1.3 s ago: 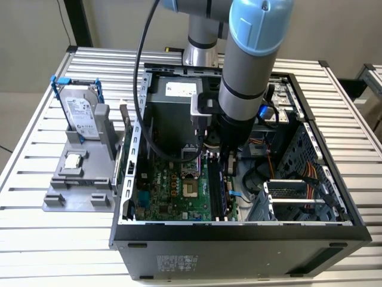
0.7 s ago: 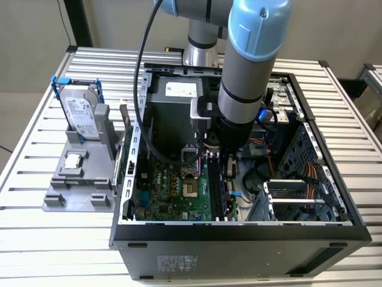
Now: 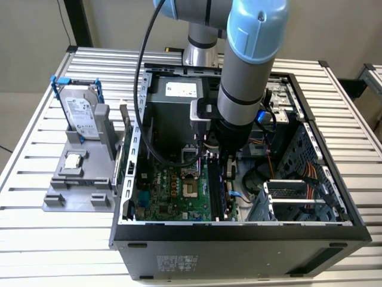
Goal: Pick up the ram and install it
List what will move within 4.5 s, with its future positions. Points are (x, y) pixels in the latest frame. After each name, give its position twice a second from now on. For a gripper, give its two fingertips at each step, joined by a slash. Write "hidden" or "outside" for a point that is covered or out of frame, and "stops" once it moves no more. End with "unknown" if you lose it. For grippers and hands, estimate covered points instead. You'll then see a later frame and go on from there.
black two-finger gripper: (223, 179)/(229, 179) (224, 175)/(230, 176) (225, 172)/(231, 173) (225, 170)/(231, 170) (225, 168)/(232, 168) (226, 166)/(232, 167) stops

